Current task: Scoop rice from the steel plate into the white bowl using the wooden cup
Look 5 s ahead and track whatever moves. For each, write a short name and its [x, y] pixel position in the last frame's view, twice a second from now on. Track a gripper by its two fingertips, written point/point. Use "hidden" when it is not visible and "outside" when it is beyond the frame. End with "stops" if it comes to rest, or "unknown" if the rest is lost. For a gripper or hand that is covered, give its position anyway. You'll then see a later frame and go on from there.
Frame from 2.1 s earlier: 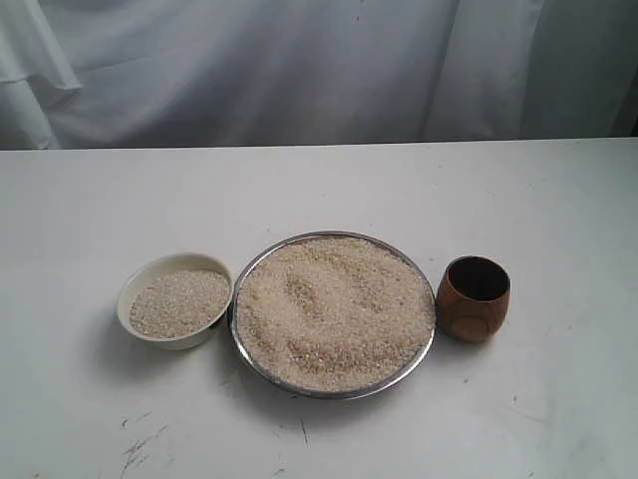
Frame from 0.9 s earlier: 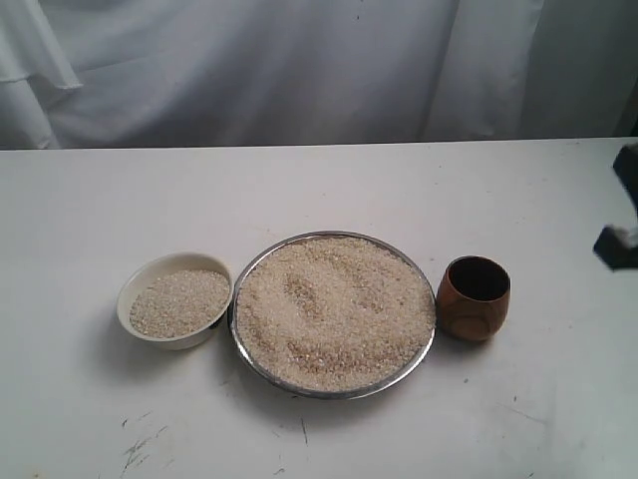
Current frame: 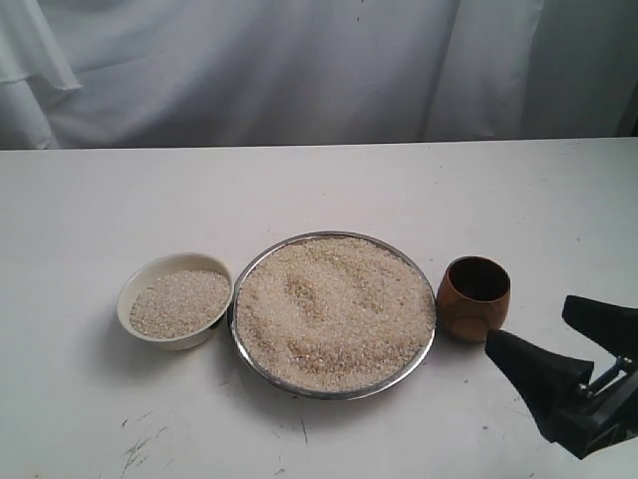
wooden cup: [474, 298] [474, 298] [474, 298] [474, 298] [474, 298] [475, 298] [489, 236] [441, 167] [381, 203] [351, 239] [327, 260]
robot's right gripper: [437, 310]/[499, 267] [441, 311]/[519, 256] [396, 307]/[455, 268] [381, 279]/[436, 239] [377, 272]/[428, 240] [376, 277]/[414, 250] [397, 226]/[442, 193] [358, 133]/[395, 65] [324, 190]/[291, 132] [312, 216]/[265, 178] [280, 241]/[229, 205]

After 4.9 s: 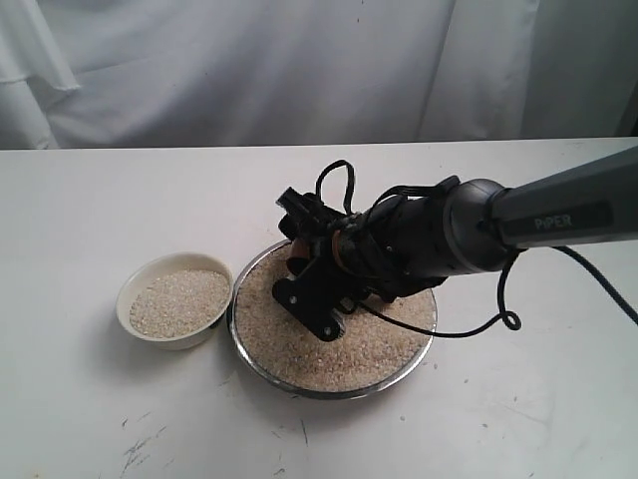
wooden cup: [327, 258] [329, 264] [334, 277] [337, 286] [329, 293] [326, 282] [294, 254] [257, 226] [221, 213] [203, 235] [199, 245]
steel plate of rice: [332, 314] [332, 314] [333, 321] [332, 324] stops
robot's right gripper: [281, 239]/[230, 203] [284, 253]/[237, 213] [292, 278]/[244, 237] [291, 289]/[251, 241] [287, 305]/[250, 255] [293, 297]/[259, 246] [260, 250]/[227, 196] [217, 247]/[186, 189] [170, 229]/[143, 167] [142, 234]/[105, 174] [158, 231]/[108, 181]

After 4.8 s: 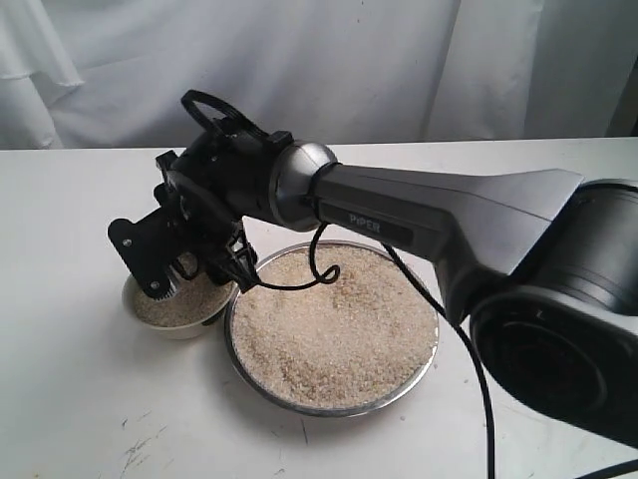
wooden cup: [199, 247] [199, 242] [189, 227] [185, 208] [189, 192] [243, 188] [307, 198] [367, 234] [386, 269] [377, 286] [364, 295]
robot's right gripper: [156, 240]/[110, 188] [155, 227]/[99, 182] [146, 214]/[78, 178] [140, 202]/[65, 172] [143, 182]/[65, 155] [142, 208]/[68, 173] [278, 181]/[239, 127] [352, 219]/[303, 183] [371, 243]/[315, 223] [352, 285]/[296, 268] [339, 306]/[284, 284]

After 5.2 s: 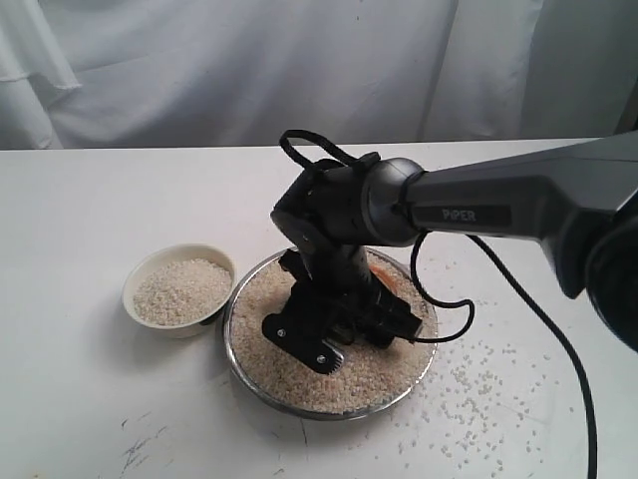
wooden cup: [359, 297] [347, 299] [329, 302] [326, 301] [322, 299] [318, 297] [299, 270] [266, 229] [213, 208] [190, 206] [195, 234]
robot's right gripper: [328, 314]/[274, 289] [315, 325]/[263, 295] [285, 333]/[239, 294] [279, 331]/[238, 286] [276, 332]/[242, 283] [270, 325]/[239, 274] [245, 306]/[219, 250] [202, 257]/[180, 196] [131, 239]/[109, 170] [101, 229]/[80, 162] [131, 242]/[91, 186]

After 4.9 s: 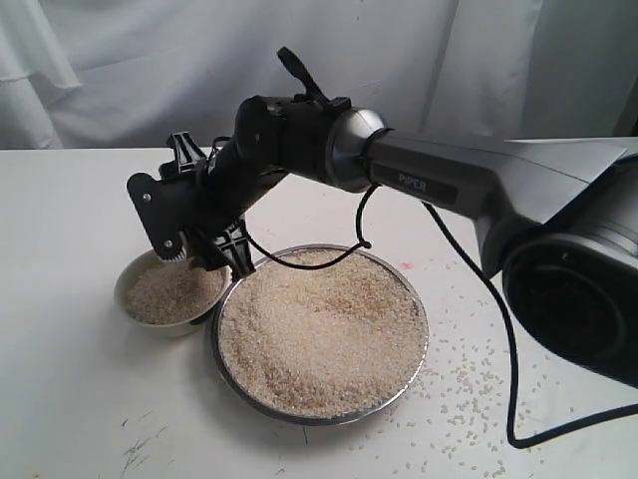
wooden cup: [195, 232] [195, 245] [193, 243] [191, 240] [189, 237] [183, 202] [176, 166] [279, 136] [382, 106] [428, 81] [457, 38]
robot's right gripper: [129, 241]/[92, 183] [135, 245]/[83, 197] [139, 239]/[78, 200] [141, 228]/[74, 195] [134, 212]/[61, 187] [117, 222]/[54, 178] [68, 191]/[71, 117] [247, 182]/[285, 132] [304, 108]/[347, 67] [304, 67]/[343, 28] outside

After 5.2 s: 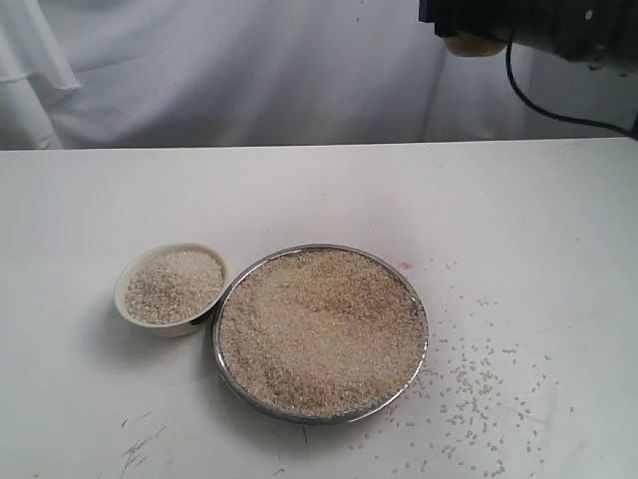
wooden cup: [475, 16] [486, 117] [475, 165] [463, 213] [452, 261] [447, 256] [443, 257] stops
robot's right gripper: outside [362, 74]/[420, 55] [364, 158]/[415, 139] [358, 225]/[404, 205] [350, 215]/[395, 194] [341, 212]/[385, 189] [337, 217]/[389, 186] [339, 151]/[394, 118] [414, 4]/[414, 4] outside outside

